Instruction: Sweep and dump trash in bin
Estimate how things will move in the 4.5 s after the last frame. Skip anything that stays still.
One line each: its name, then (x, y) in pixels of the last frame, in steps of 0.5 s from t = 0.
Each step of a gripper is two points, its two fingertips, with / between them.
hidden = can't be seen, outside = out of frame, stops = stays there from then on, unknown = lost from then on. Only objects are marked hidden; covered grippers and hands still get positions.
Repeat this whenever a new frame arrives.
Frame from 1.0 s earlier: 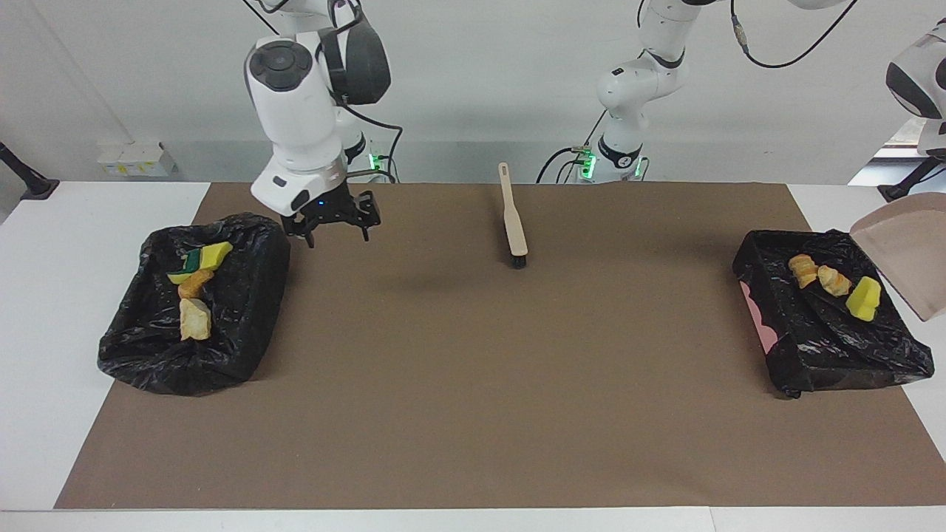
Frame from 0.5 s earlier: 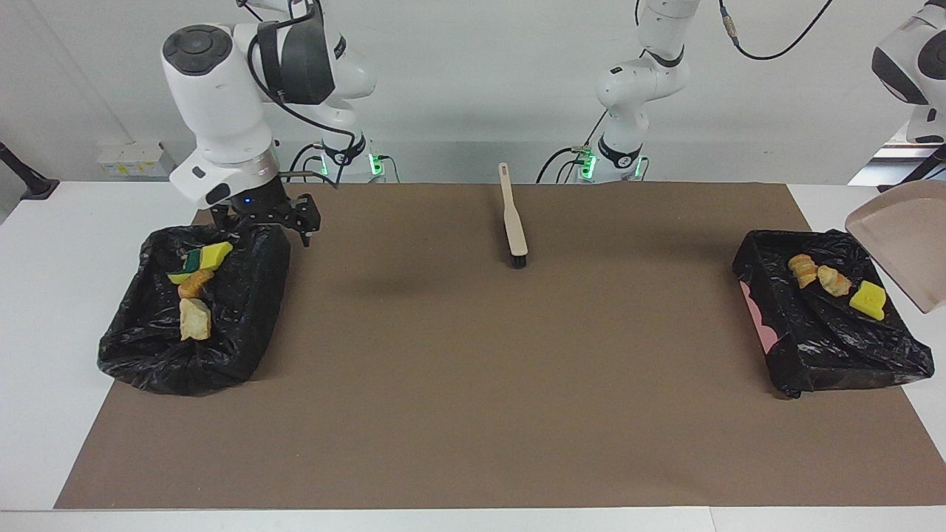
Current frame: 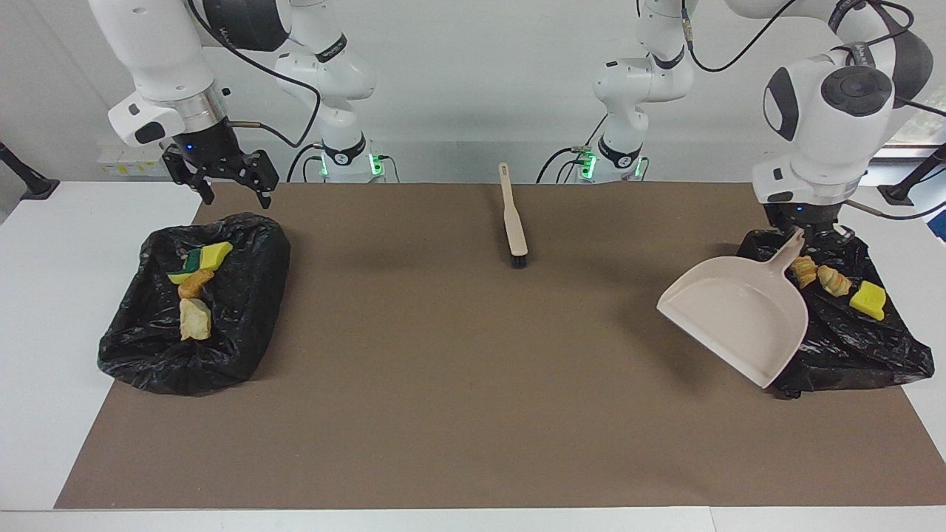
beige dustpan: (738, 312) (682, 343) (607, 371) (558, 383) (544, 384) (532, 375) stops
robot's left gripper: (786, 243)/(802, 252) (691, 268)/(708, 272) (581, 303)/(597, 304) (537, 311)/(552, 312) (522, 308)/(536, 308) (521, 306)/(553, 305) (592, 265)/(638, 265) (695, 207)/(747, 210) (745, 159)/(801, 163) (743, 161)/(799, 166)

